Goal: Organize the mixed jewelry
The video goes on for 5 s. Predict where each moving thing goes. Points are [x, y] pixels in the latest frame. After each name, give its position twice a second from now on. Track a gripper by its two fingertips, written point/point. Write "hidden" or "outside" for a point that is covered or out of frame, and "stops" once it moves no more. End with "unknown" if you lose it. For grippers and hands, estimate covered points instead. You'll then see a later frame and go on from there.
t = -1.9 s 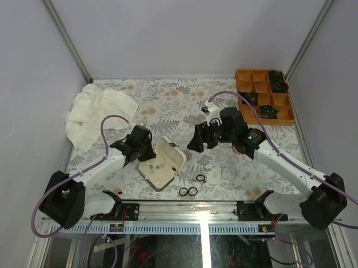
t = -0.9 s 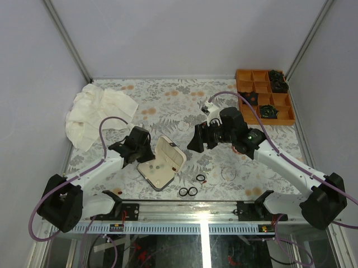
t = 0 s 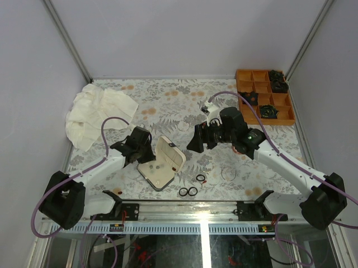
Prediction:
robot's right gripper: [187, 147]/[197, 141] [187, 147]/[197, 141] [187, 147]/[197, 141] [187, 147]/[197, 141] [203, 140]/[217, 133] [203, 142]/[217, 136] [202, 143]/[216, 137] [201, 144]/[215, 138] stops

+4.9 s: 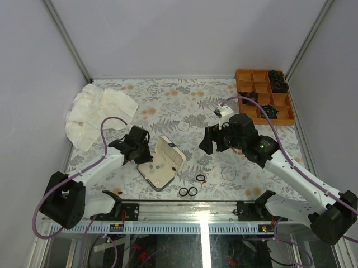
robot's left gripper: [151, 159]/[151, 159] [151, 159]/[151, 159] [151, 159]/[151, 159] [151, 159]/[151, 159] [150, 160]/[150, 159] [154, 157]/[154, 157] [158, 156]/[159, 156] [159, 159]/[159, 159] [160, 160]/[160, 160] [159, 166]/[159, 166] [160, 170]/[160, 170]

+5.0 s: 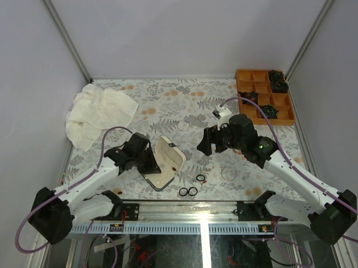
robot's left gripper: [160, 171]/[161, 170] [167, 172]/[167, 172] [169, 172]/[169, 172] [169, 173]/[169, 173] [168, 174]/[168, 174] [166, 175]/[167, 175] stops

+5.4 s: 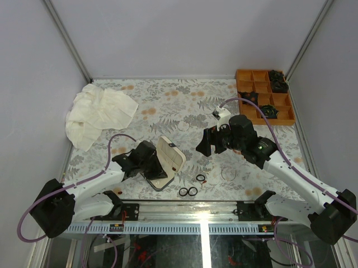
robot's left gripper: [165, 176]/[167, 175] [163, 176]/[167, 174] [163, 173]/[167, 171] [161, 163]/[168, 161] [159, 162]/[160, 162] [154, 163]/[156, 162] [156, 168]/[157, 167] stops
robot's right gripper: [196, 148]/[208, 142] [196, 149]/[208, 143] [196, 149]/[207, 143] [197, 149]/[205, 145] [181, 162]/[186, 159] [168, 167]/[174, 163] [171, 168]/[175, 166] [173, 168]/[177, 167] [173, 170]/[176, 169] [173, 170]/[177, 168] [173, 169]/[179, 166]

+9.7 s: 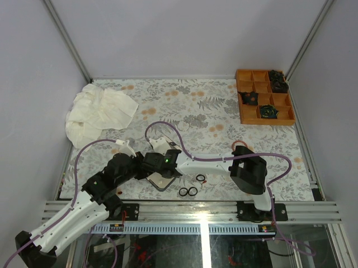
robot's left gripper: [157, 167]/[158, 166] [157, 167]/[158, 166] [156, 165]/[157, 164] [151, 160]/[158, 161] [159, 158]/[162, 164] [161, 160]/[162, 164] [161, 162]/[162, 165] [162, 162]/[163, 164] [163, 163]/[163, 163] [161, 161]/[164, 164] [158, 158]/[160, 160]
robot's right gripper: [175, 167]/[177, 166] [177, 167]/[177, 167] [174, 162]/[174, 162] [175, 160]/[175, 160] [167, 165]/[167, 165] [162, 164]/[162, 164] [164, 161]/[164, 161] [163, 161]/[163, 161] [163, 161]/[163, 161] [163, 161]/[163, 161] [164, 154]/[164, 154]

